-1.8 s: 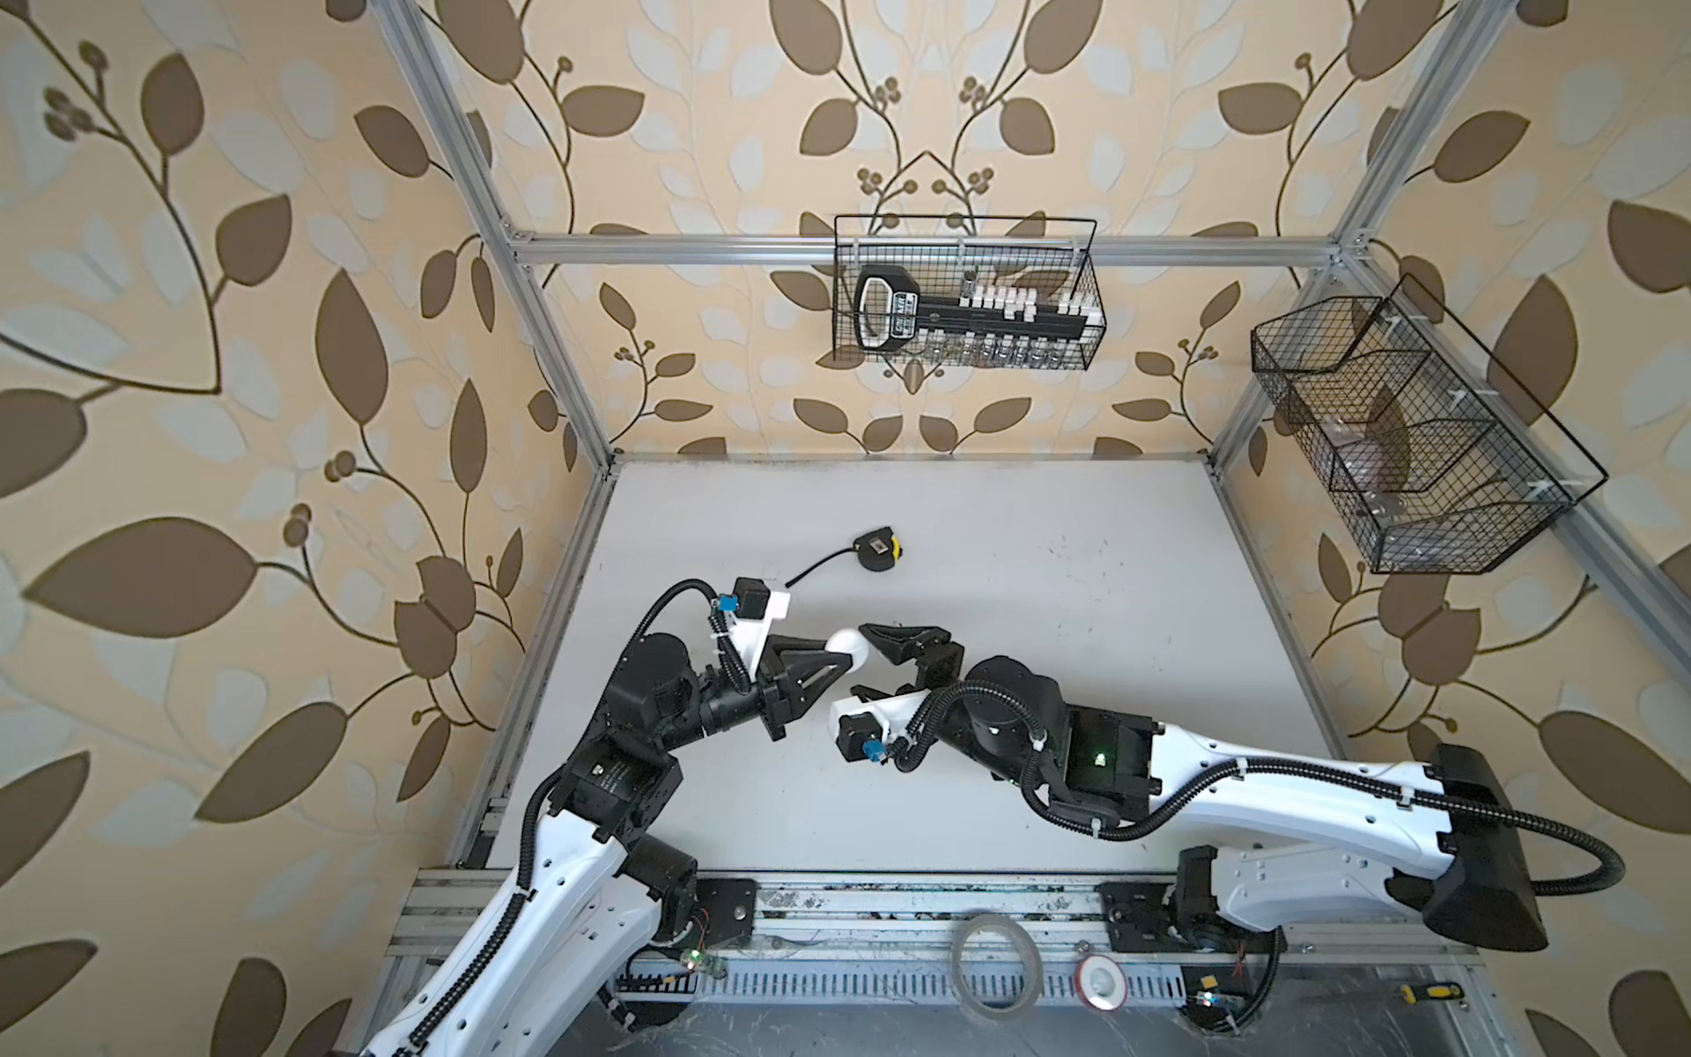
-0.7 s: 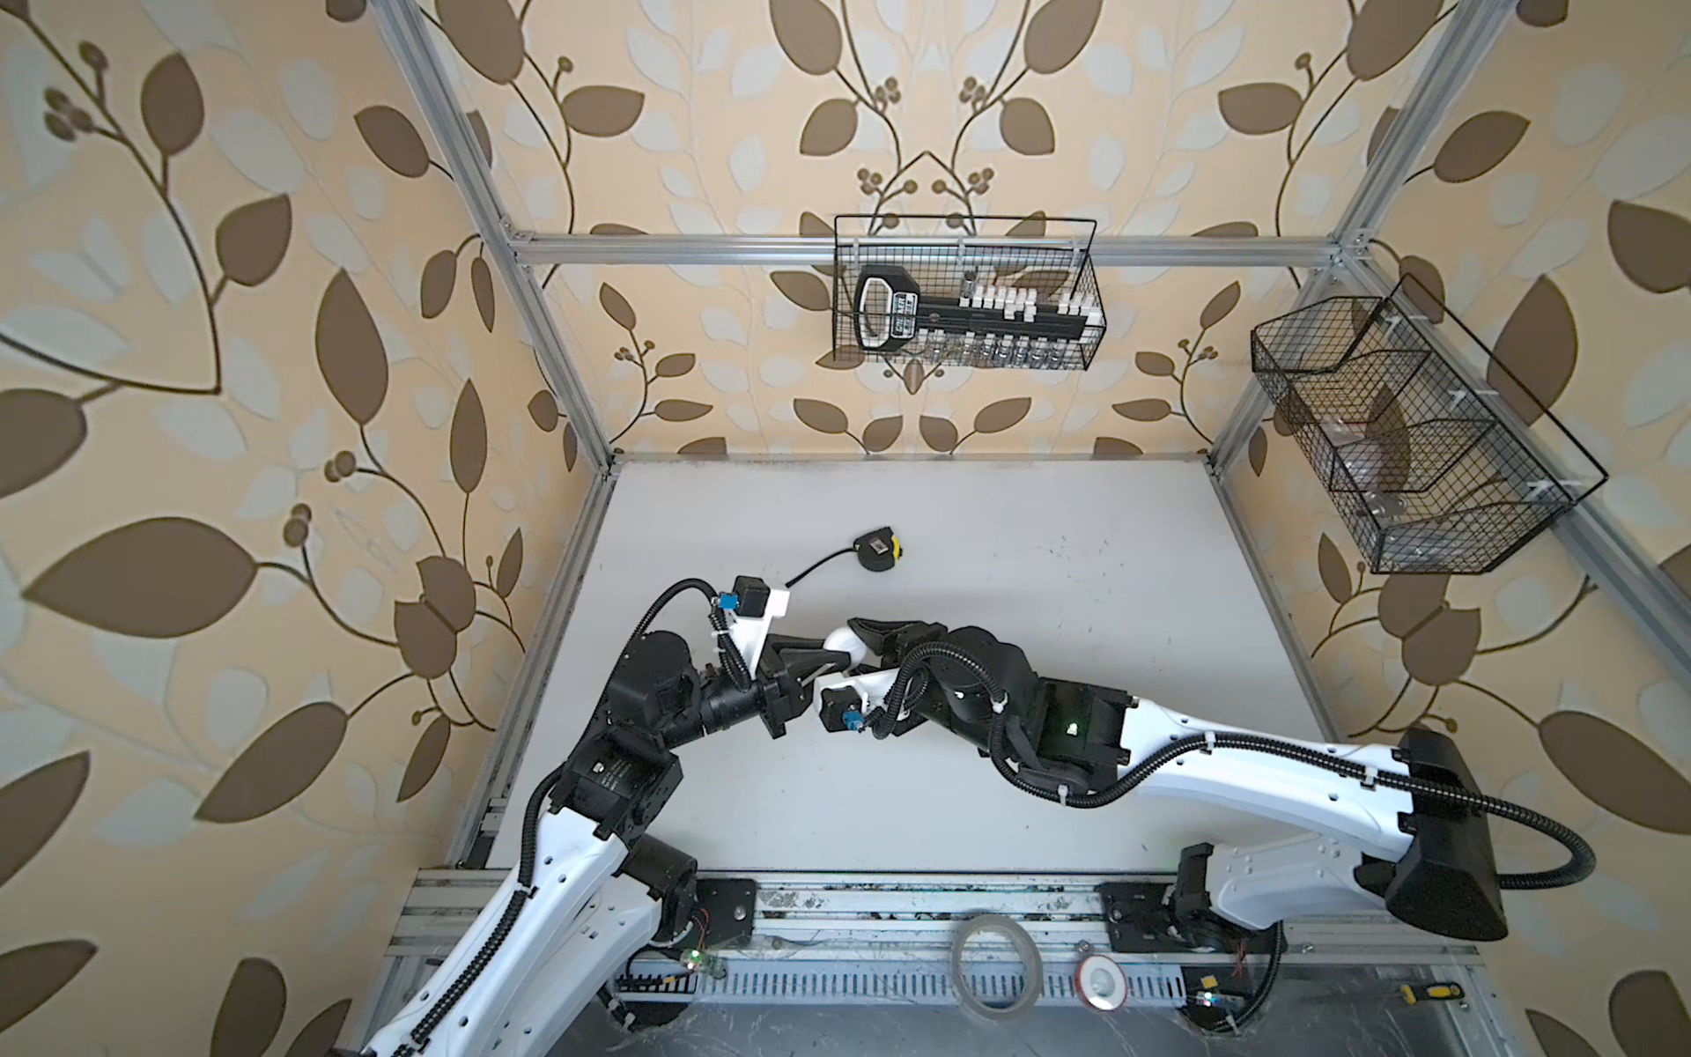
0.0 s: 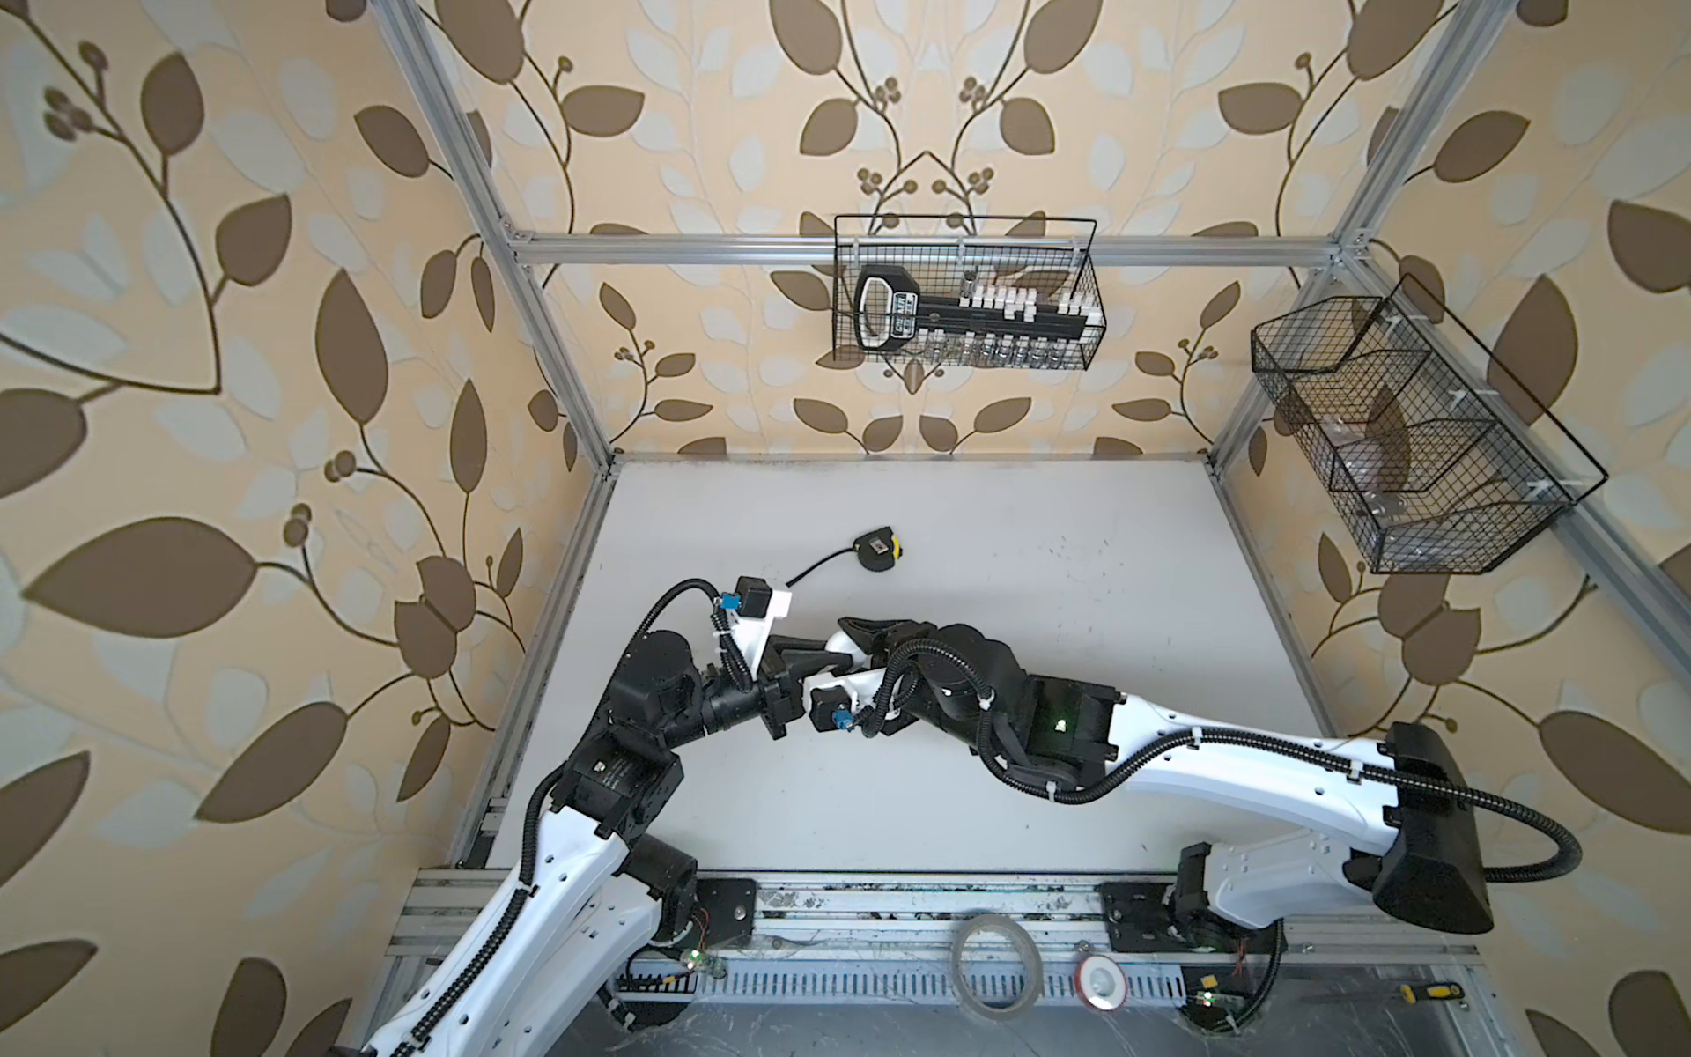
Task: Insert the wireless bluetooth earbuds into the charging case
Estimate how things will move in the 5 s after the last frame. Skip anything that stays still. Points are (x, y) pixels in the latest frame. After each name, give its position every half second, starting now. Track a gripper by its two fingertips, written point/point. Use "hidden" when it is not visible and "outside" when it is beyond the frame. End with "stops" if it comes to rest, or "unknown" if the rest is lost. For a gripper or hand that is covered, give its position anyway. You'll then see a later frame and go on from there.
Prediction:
white charging case: (843, 647) (840, 645) (836, 643) (832, 639) (830, 634) (833, 632) (843, 687) (843, 711) (842, 709) stops
robot's left gripper: (842, 651)/(849, 660) (838, 647)/(851, 664) (841, 649)/(850, 661) (836, 639)/(850, 657) (835, 635)/(846, 649) (836, 631)/(844, 643) (847, 682)/(854, 698) (847, 703)/(852, 723) stops
robot's right gripper: (840, 664)/(842, 628) (836, 660)/(840, 624) (830, 661)/(835, 624) (824, 653)/(831, 616) (821, 651)/(831, 613) (819, 650)/(832, 608) (882, 688)/(903, 632) (869, 719)/(881, 666) (855, 728)/(862, 680) (852, 710)/(859, 680) (845, 689)/(856, 660)

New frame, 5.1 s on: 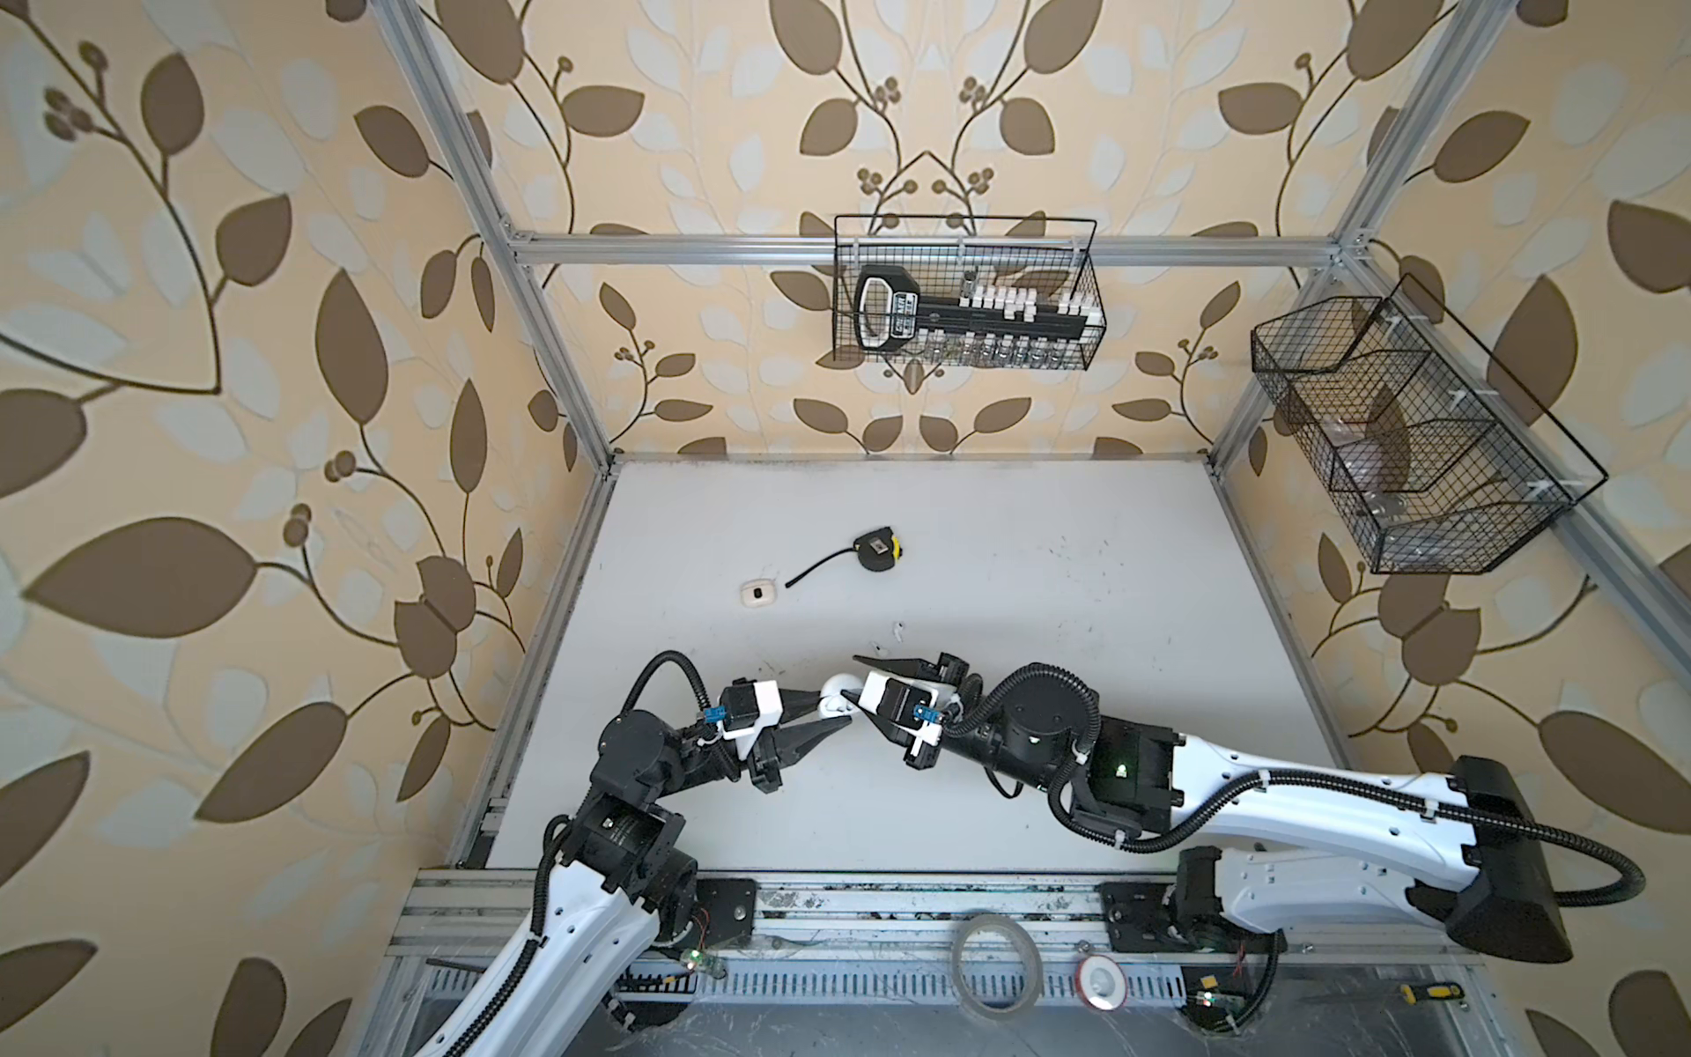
white charging case: (840, 695) (844, 682) (848, 669) (854, 647) (845, 621) (834, 626) (828, 631) stops
robot's left gripper: (844, 698)/(850, 717) (840, 695)/(846, 714) (851, 679)/(857, 696) (857, 648)/(864, 662) (852, 617)/(861, 630) (830, 631)/(840, 645) stops
robot's right gripper: (845, 689)/(856, 659) (831, 679)/(846, 646) (866, 621)/(899, 582) (1013, 539)/(1056, 529) (921, 605)/(951, 597) (881, 604)/(913, 592) (886, 627)/(909, 617) stops

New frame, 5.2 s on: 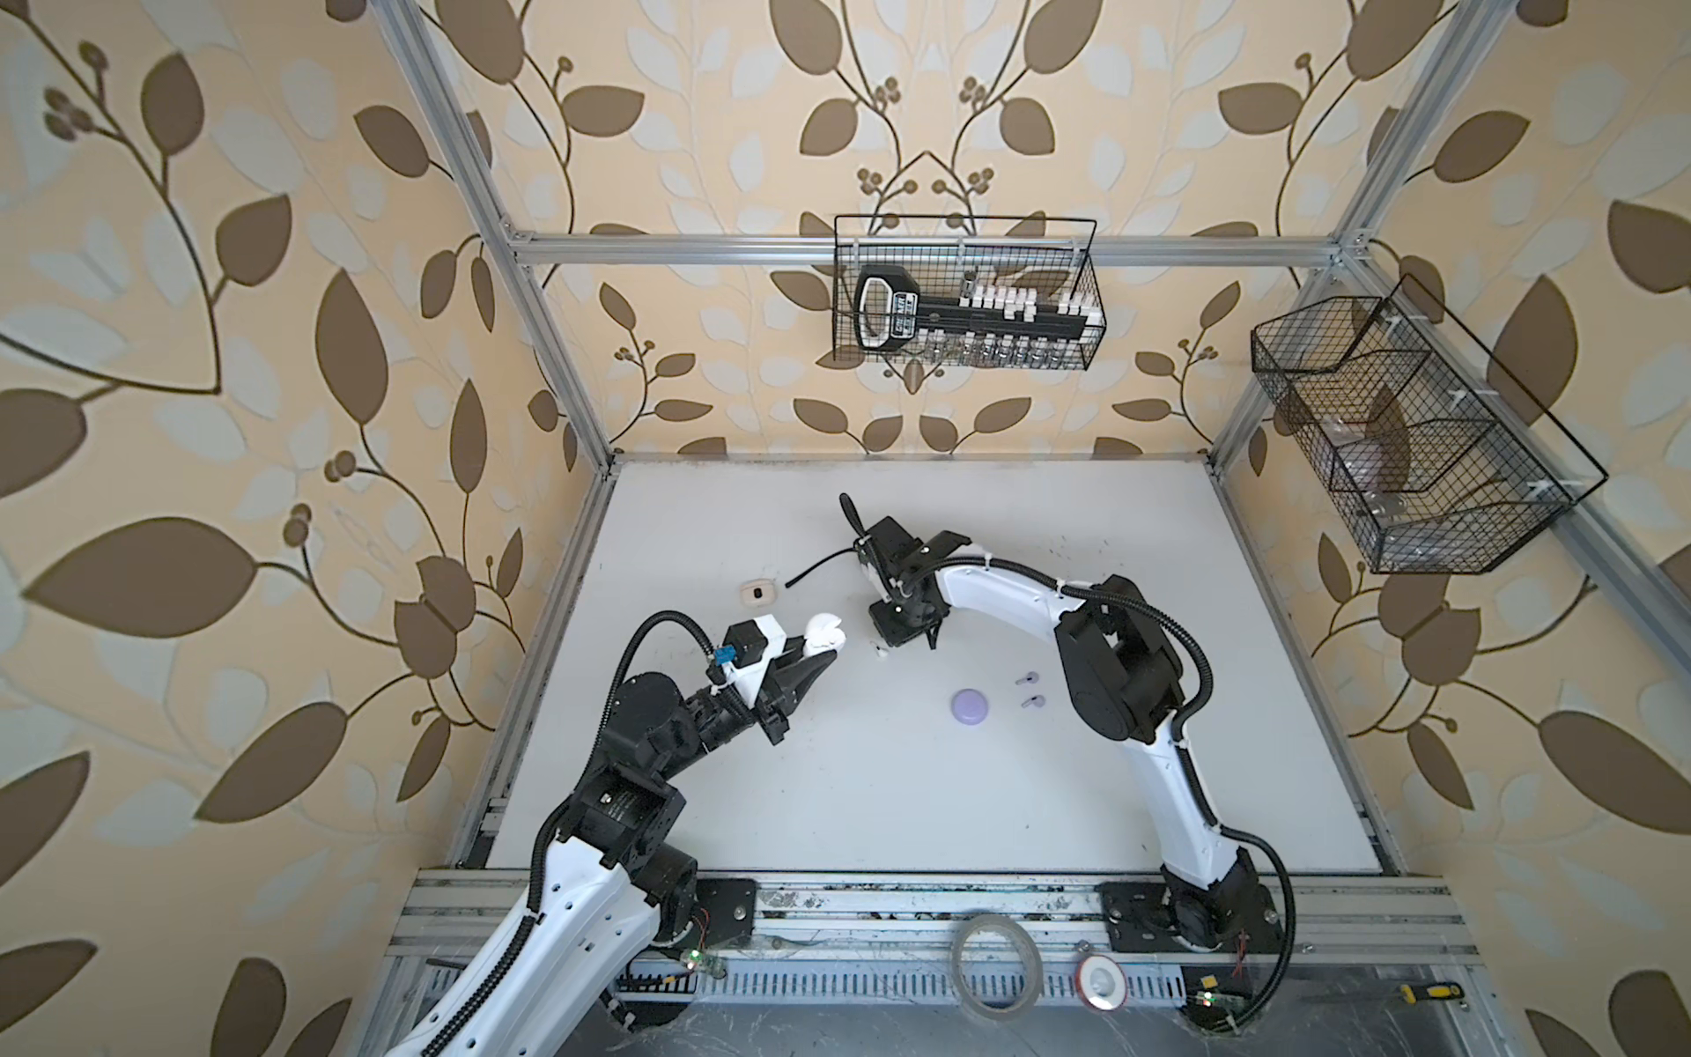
robot's right gripper: (893, 634)/(903, 629) (892, 633)/(897, 631) (902, 586)/(906, 585) (908, 608)/(912, 607) (893, 723)/(897, 721) (910, 740)/(921, 737) (910, 742)/(938, 729) (909, 741)/(934, 726) (908, 746)/(922, 738) stops

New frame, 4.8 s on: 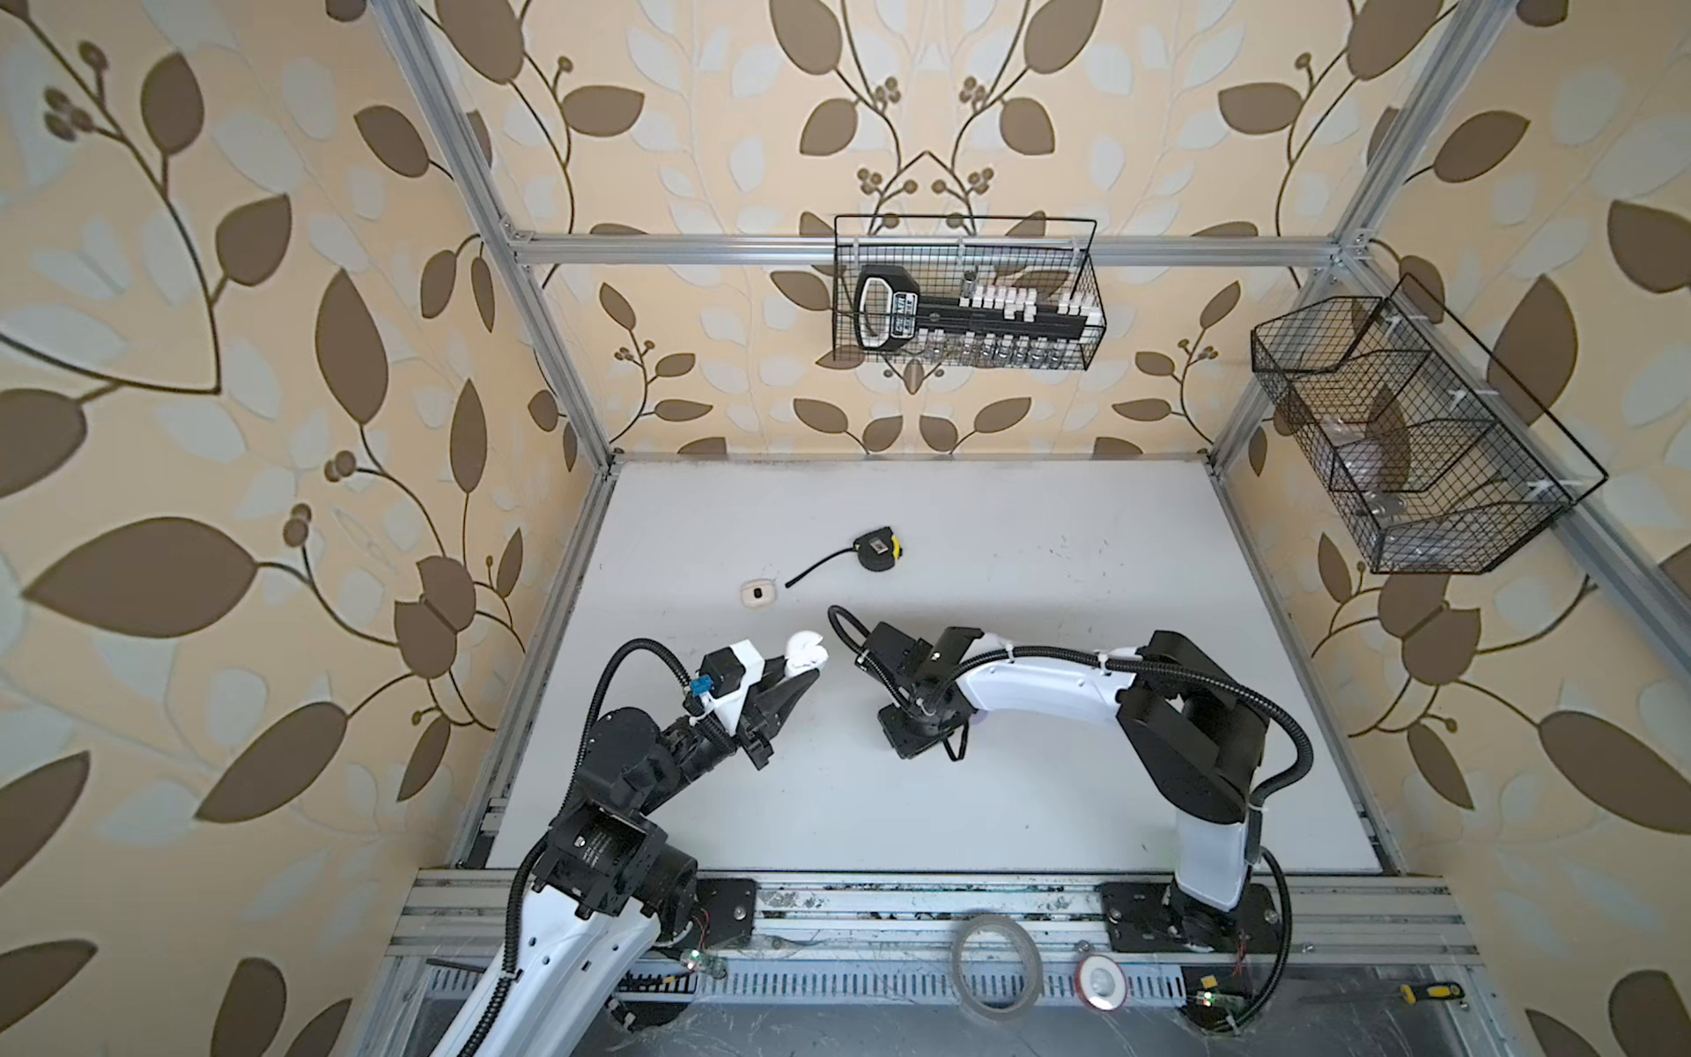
white earbud: hidden hidden (919, 637) (899, 632) (855, 642) (825, 640) stops
robot's right gripper: (905, 744)/(916, 738) (908, 741)/(913, 738) (912, 642)/(916, 641) (906, 636)/(909, 634) (852, 648)/(855, 644) (818, 650)/(822, 645) (810, 651)/(814, 647) (813, 648)/(816, 643) (813, 648)/(817, 644) stops

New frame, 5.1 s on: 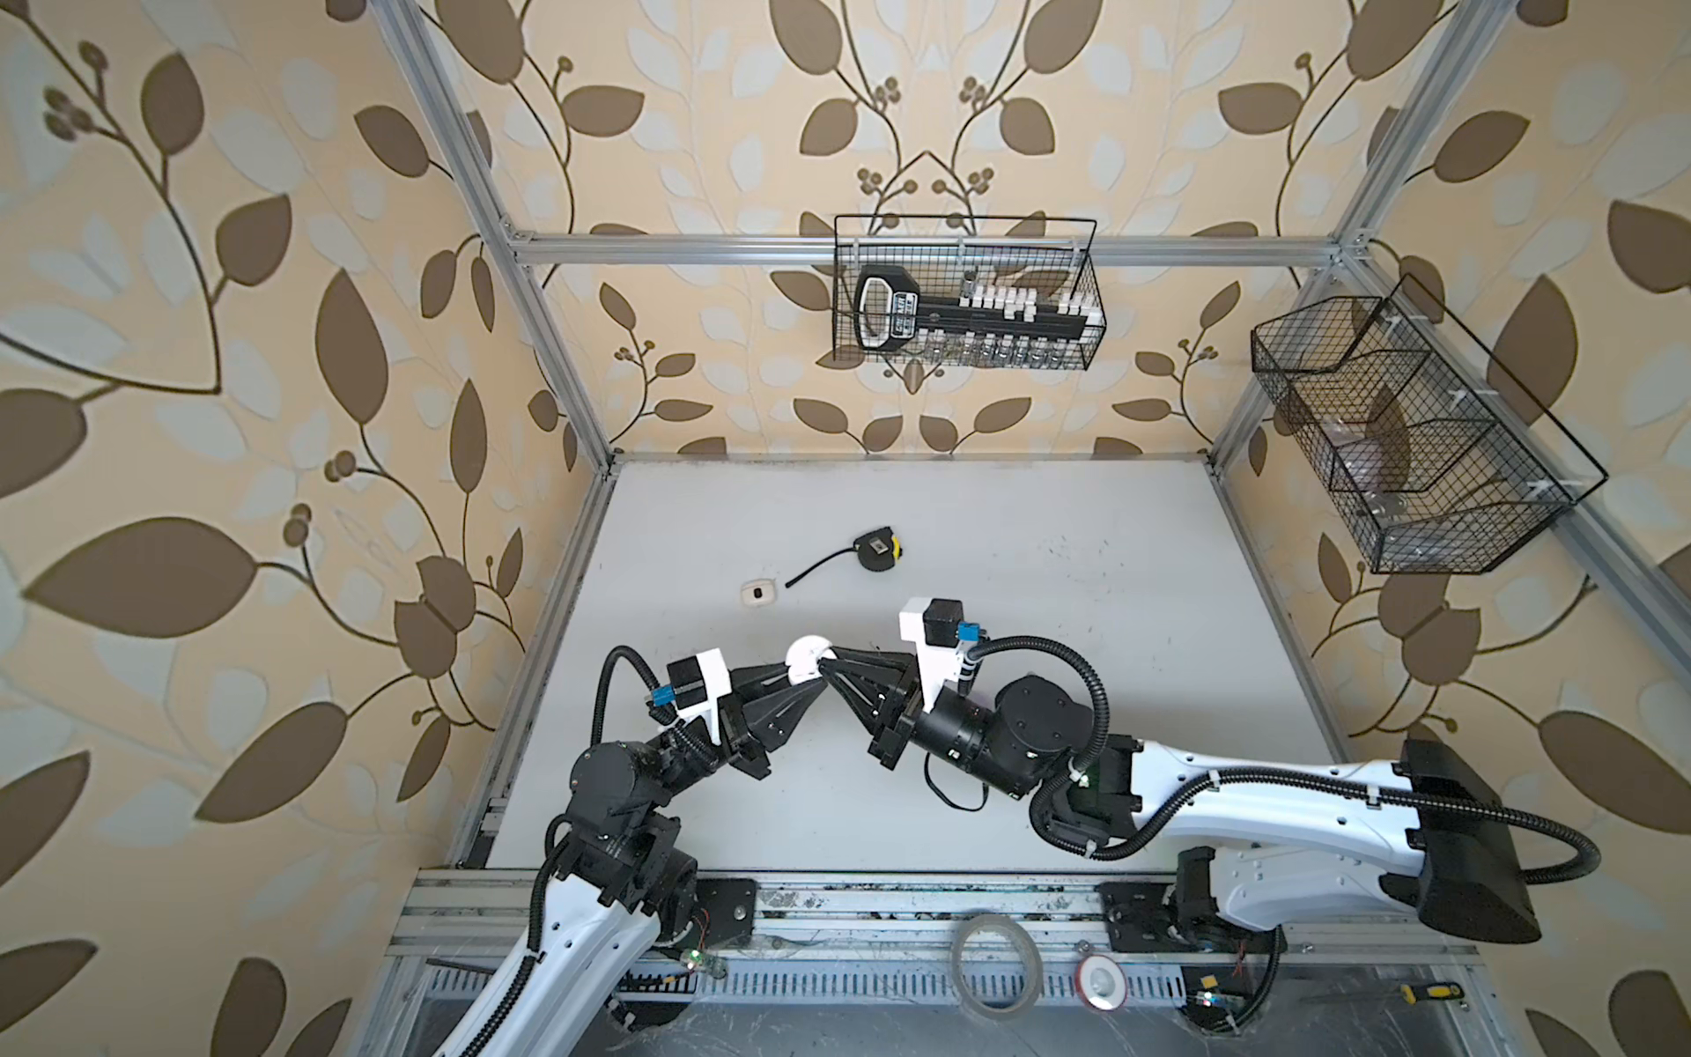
robot's right gripper: (823, 663)/(827, 658) (823, 668)/(834, 654) (834, 679)/(853, 654) (934, 600)/(960, 592) (896, 648)/(926, 637) (867, 654)/(904, 638) (880, 657)/(911, 643) (899, 644)/(929, 634) (912, 635)/(942, 626) (917, 630)/(947, 622) (867, 598)/(899, 586)

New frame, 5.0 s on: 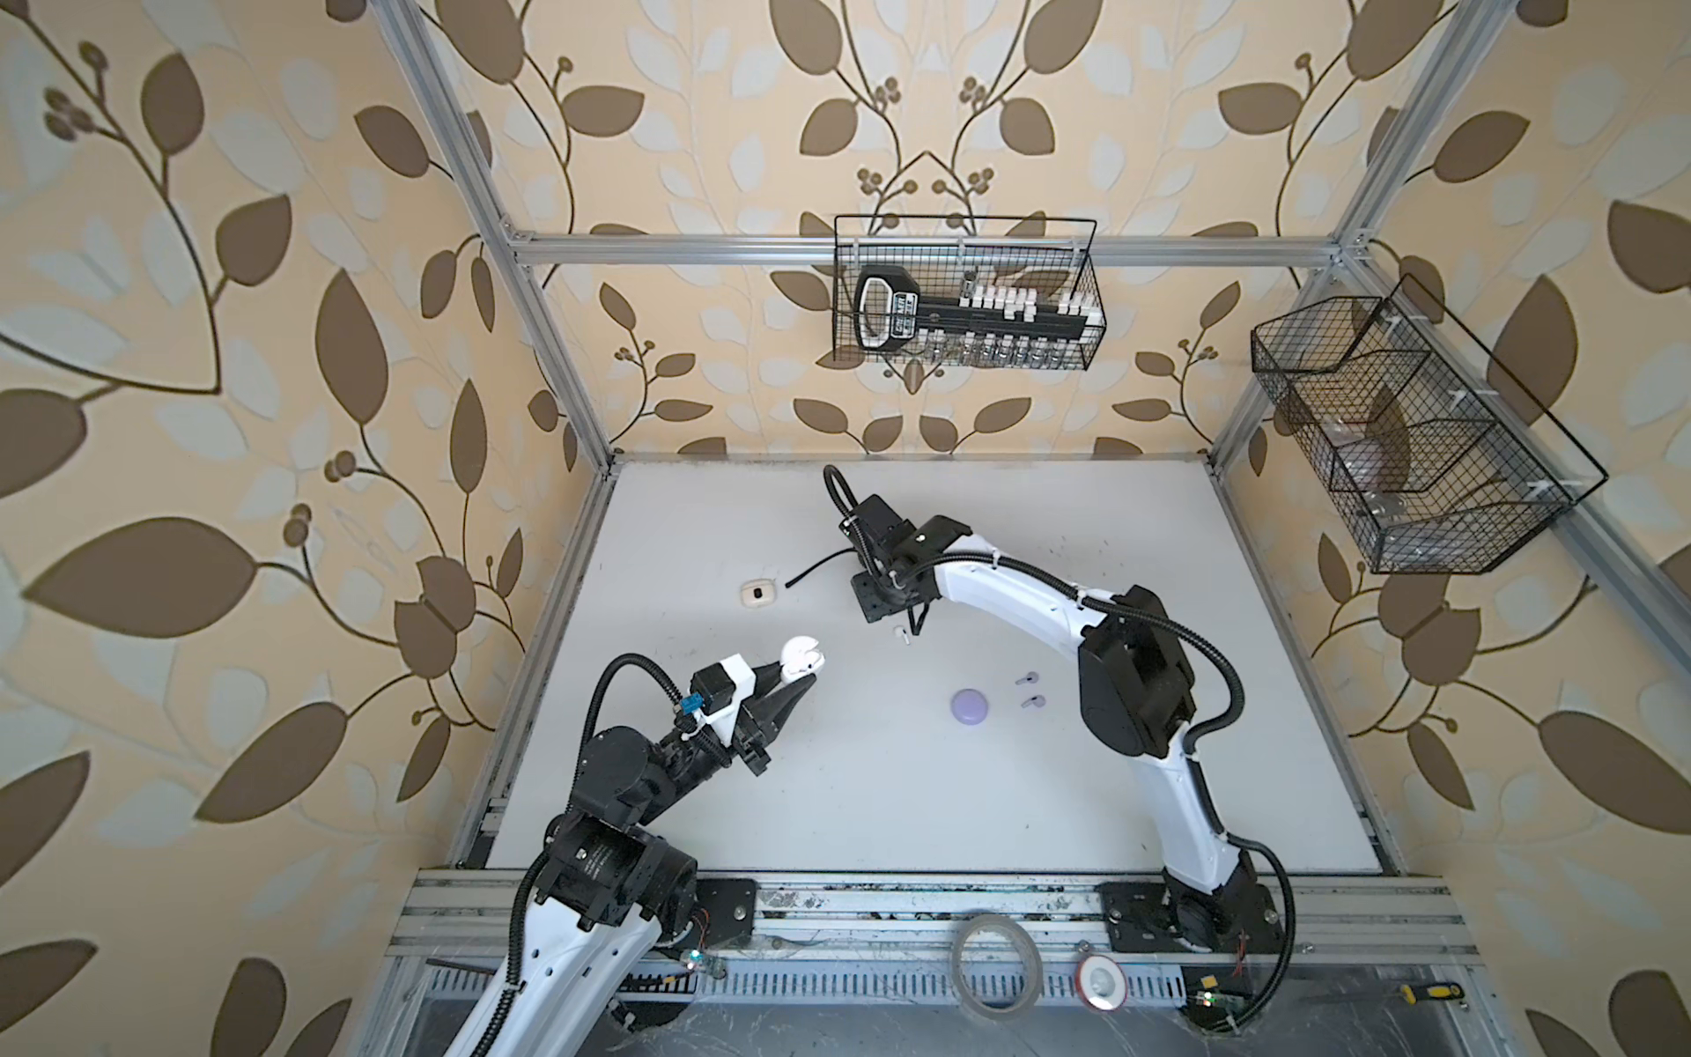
robot's right gripper: (869, 602)/(899, 590) (889, 625)/(915, 615) (892, 634)/(911, 626) (895, 633)/(908, 628) (903, 633)/(909, 630) (896, 587)/(904, 584) (817, 647)/(825, 641) (780, 652)/(788, 646) (785, 656)/(793, 651) stops

